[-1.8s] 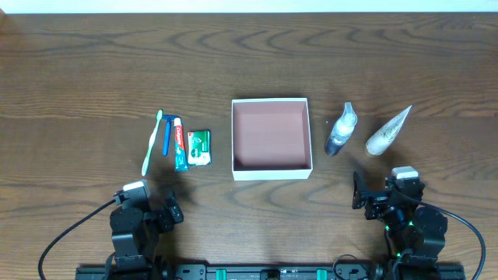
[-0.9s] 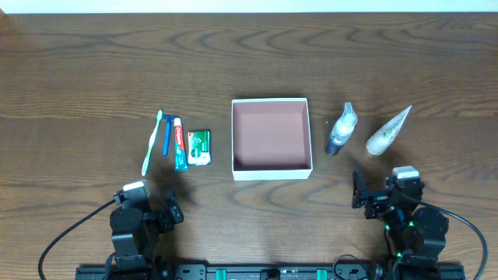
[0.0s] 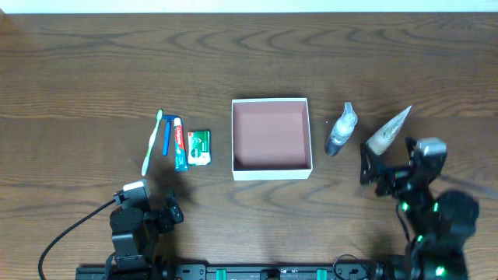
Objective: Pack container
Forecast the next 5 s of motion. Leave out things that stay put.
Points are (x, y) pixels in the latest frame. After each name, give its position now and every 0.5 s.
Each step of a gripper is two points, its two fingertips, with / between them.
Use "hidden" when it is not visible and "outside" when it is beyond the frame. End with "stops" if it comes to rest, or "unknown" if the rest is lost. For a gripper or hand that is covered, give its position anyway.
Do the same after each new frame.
white cosmetic tube: (387, 133) (387, 133) (387, 133) (391, 133) (367, 55) (293, 115) (292, 111) stops
robot's right gripper: (363, 141)/(404, 137) (357, 82)/(398, 83) (386, 114)/(411, 124) (402, 127)/(402, 127) (383, 51)/(383, 51) (293, 84)/(293, 84) (291, 82)/(306, 82) (327, 76)/(365, 76) (333, 111)/(370, 116) (331, 123)/(358, 127) (339, 125)/(354, 126)

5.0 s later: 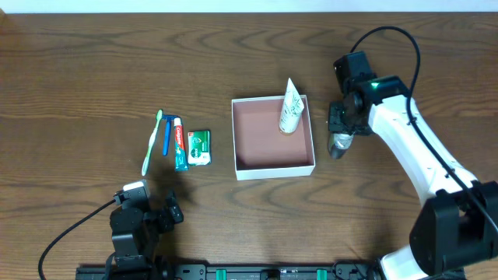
clear pump bottle with blue liquid: (342, 135) (325, 136) (308, 137) (298, 141) (297, 145) stops
robot's left gripper: (133, 197)/(171, 189) (133, 197)/(171, 189) (133, 197)/(171, 189) (133, 197)/(171, 189) (133, 197)/(171, 189) (126, 188)/(165, 180) (118, 176)/(159, 164) (126, 123)/(166, 123) (125, 133)/(154, 133) (134, 133)/(155, 134) (147, 134)/(149, 134)
robot's right gripper: (339, 125)/(354, 126) (340, 108)/(357, 108) (298, 121)/(313, 120) (295, 130)/(312, 129) (291, 119)/(329, 119) (405, 73)/(444, 100) (416, 75)/(453, 104) stops

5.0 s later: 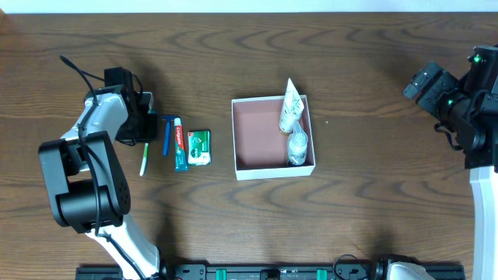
green and white toothbrush: (146, 143) (179, 119) (252, 131) (252, 144) (257, 147) (251, 148) stops
blue razor: (167, 134) (167, 134) (167, 134) (167, 134) (167, 134) (167, 134) (166, 134) (165, 134) hidden hidden (258, 143)
robot's left gripper: (147, 134)/(149, 134) (191, 102)/(192, 102) (259, 116)/(259, 116) (262, 133)/(263, 134) (255, 133)/(267, 133) (186, 114)/(216, 110) (142, 132)/(169, 129) (157, 132)/(170, 132) (162, 136)/(163, 136) (240, 115)/(241, 115) (261, 138)/(266, 137)

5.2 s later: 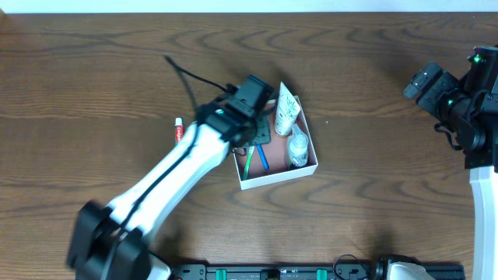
green and white toothbrush: (252, 149) (252, 149) (252, 149) (252, 149) (252, 149) (252, 149) (255, 148) (264, 148) stops
blue razor: (259, 149) (259, 149) (259, 149) (259, 149) (259, 149) (259, 149) (264, 149) (277, 150) stops
red and teal toothpaste tube: (180, 145) (180, 145) (180, 145) (176, 152) (193, 140) (235, 129) (250, 143) (245, 148) stops
robot's left gripper: (252, 130)/(268, 128) (168, 128)/(195, 121) (162, 138)/(185, 134) (172, 137)/(181, 136) (179, 116)/(183, 116) (249, 119)/(253, 118) (249, 131)/(264, 128) (207, 117)/(238, 113) (175, 140)/(203, 136) (190, 147)/(213, 146) (192, 147)/(209, 145)

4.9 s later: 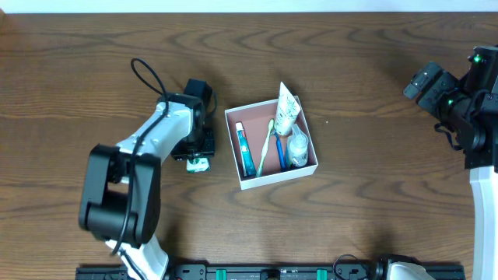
green and white soap packet: (198, 155) (228, 144) (253, 136) (256, 141) stops
robot's left gripper: (192, 154)/(209, 153) (225, 114)/(244, 115) (251, 133)/(268, 132) (229, 113)/(267, 110) (117, 90)/(173, 87) (103, 132)/(157, 137) (115, 172)/(161, 171) (133, 189)/(174, 189) stops

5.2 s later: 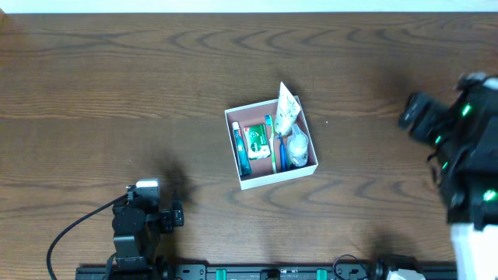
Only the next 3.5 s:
robot's right gripper: (412, 95)/(456, 114) (383, 156)/(423, 168) (377, 168)/(416, 178) stops

